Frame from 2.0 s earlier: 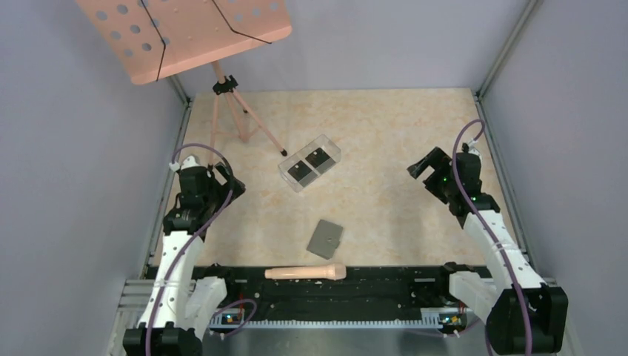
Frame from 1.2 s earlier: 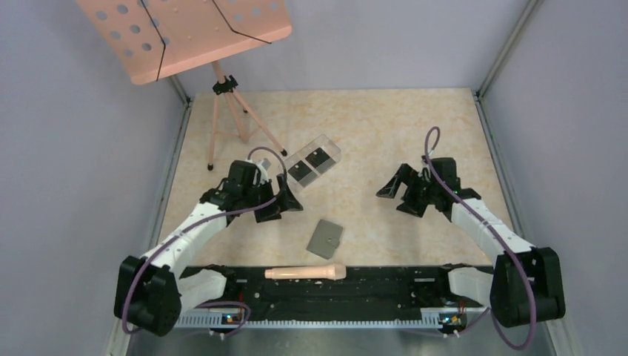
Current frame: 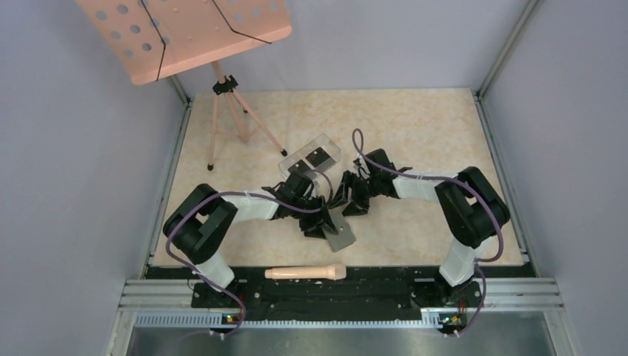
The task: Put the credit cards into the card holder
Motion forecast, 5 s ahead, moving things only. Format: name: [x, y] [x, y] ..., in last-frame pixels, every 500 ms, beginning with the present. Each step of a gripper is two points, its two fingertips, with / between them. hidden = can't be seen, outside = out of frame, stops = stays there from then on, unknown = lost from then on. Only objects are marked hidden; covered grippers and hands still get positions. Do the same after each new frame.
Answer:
grey card holder wallet: [338, 230] [338, 229] [339, 227] [339, 216] [339, 195] [336, 188] [336, 183] [338, 182] [334, 194] [330, 207] [329, 211]
robot's left gripper: [328, 236]/[337, 232] [325, 232]/[338, 226] [327, 233]/[337, 227] [315, 223]/[332, 215] [316, 205]/[331, 198] [327, 200]/[339, 193] [333, 193]/[339, 188] [337, 190]/[337, 190] [329, 197]/[329, 197] [328, 214]/[328, 214] [327, 218]/[327, 218]
robot's right gripper: [329, 207]/[340, 214] [343, 220]/[359, 225] [345, 231]/[348, 232] [348, 214]/[348, 214] [348, 196]/[349, 196] [346, 188]/[346, 189] [346, 183]/[346, 183] [349, 185]/[349, 186] [349, 185]/[361, 191] [337, 204]/[356, 208] [328, 211]/[344, 212]

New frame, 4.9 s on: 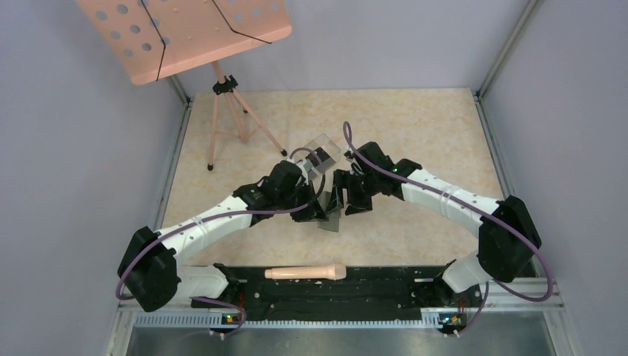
grey card holder wallet: [330, 211] [328, 211] [329, 210] [327, 212] [328, 211] [328, 211] [325, 212] [334, 197] [326, 211] [333, 220] [343, 219]
robot's left gripper: [327, 218]/[327, 218] [326, 218]/[326, 218] [326, 216]/[326, 216] [324, 220]/[324, 220] [325, 218]/[325, 218] [325, 218]/[325, 218] [325, 218]/[325, 218] [291, 199]/[315, 201] [296, 190]/[314, 210] [328, 183]/[339, 210] [336, 183]/[344, 212]
robot's right gripper: [328, 211]/[345, 213] [332, 210]/[341, 209] [355, 211]/[363, 211] [346, 203]/[363, 205] [341, 211]/[349, 213] [338, 210]/[343, 212] [342, 215]/[342, 215] [339, 193]/[339, 193] [342, 201]/[342, 201] [343, 208]/[343, 207] [341, 209]/[341, 209]

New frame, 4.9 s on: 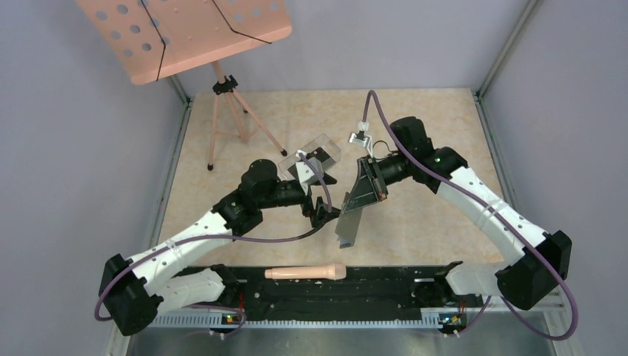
grey card holder wallet: [348, 221] [328, 214] [335, 223] [344, 224] [345, 226] [344, 228] [342, 228] [346, 230] [347, 230] [347, 223] [349, 215]
robot's left gripper: [337, 182]/[346, 211] [328, 187]/[335, 219] [327, 182]/[333, 215] [339, 196]/[338, 222] [336, 211]/[335, 218] [338, 216]/[338, 216] [334, 216]/[334, 216] [334, 219]/[334, 219] [336, 218]/[336, 218] [330, 198]/[341, 217] [298, 196]/[322, 201]
robot's right gripper: [343, 209]/[343, 209] [341, 205]/[341, 204] [341, 213]/[342, 213] [342, 214]/[342, 214] [342, 211]/[342, 211] [340, 208]/[340, 208] [348, 201]/[359, 191] [348, 213]/[353, 203] [342, 216]/[345, 211] [341, 209]/[342, 208] [348, 194]/[348, 194]

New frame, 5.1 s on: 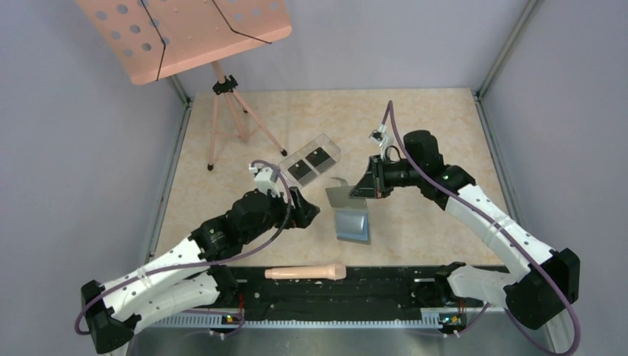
robot's left gripper: [294, 207]/[318, 208] [304, 232]/[327, 230] [319, 221]/[341, 222] [312, 219]/[333, 218] [310, 223]/[330, 221] [316, 220]/[333, 218] [314, 211]/[330, 210] [321, 203]/[337, 203] [328, 198]/[339, 199] [336, 198]/[340, 199] [337, 201]/[337, 201]

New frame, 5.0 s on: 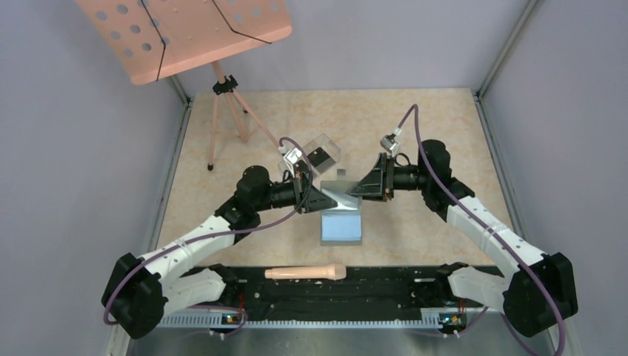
grey card holder wallet: [341, 212] [331, 225] [334, 237] [336, 241] [338, 243] [339, 243] [343, 237] [352, 233] [361, 229] stops
robot's left gripper: [336, 202]/[336, 202] [326, 217]/[326, 217] [335, 227]/[335, 227] [338, 229]/[338, 229] [340, 230]/[340, 230] [340, 231]/[340, 231] [319, 208]/[334, 213] [311, 206]/[329, 209] [318, 217]/[334, 217] [315, 224]/[332, 223] [319, 231]/[334, 229]
robot's right gripper: [350, 190]/[352, 194] [353, 199]/[362, 201] [342, 218]/[352, 217] [340, 229]/[353, 224] [341, 225]/[349, 220] [341, 228]/[341, 228] [343, 221]/[344, 220] [366, 207]/[366, 207] [370, 217]/[380, 224] [381, 210]/[402, 219] [378, 202]/[384, 203]

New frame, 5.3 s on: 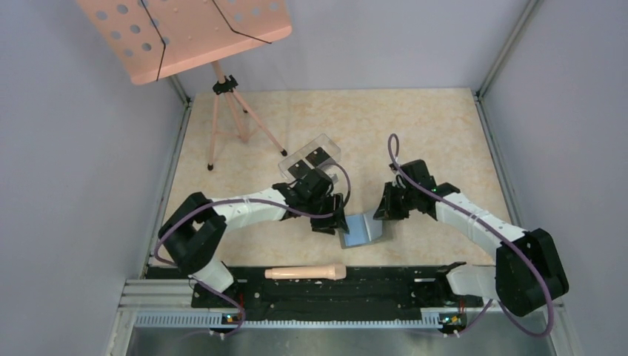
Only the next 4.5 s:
clear plastic tray with black cards: [309, 163] [309, 163] [309, 163] [309, 163] [309, 163] [313, 168] [309, 183] [303, 197] [303, 210] [303, 210]
robot's left gripper: [335, 232]/[348, 231] [343, 232]/[352, 231] [340, 224]/[352, 224] [296, 182]/[308, 175] [278, 179]/[291, 171] [286, 182]/[289, 181] [280, 195]/[280, 195] [271, 207]/[273, 207] [270, 221]/[274, 221] [261, 210]/[277, 208]
robot's right gripper: [374, 217]/[376, 217] [379, 234]/[380, 234] [374, 231]/[376, 231] [365, 213]/[368, 214] [362, 210]/[365, 211] [360, 203]/[363, 204] [358, 203]/[367, 206] [357, 203]/[370, 207] [356, 204]/[371, 208] [349, 208]/[364, 212]

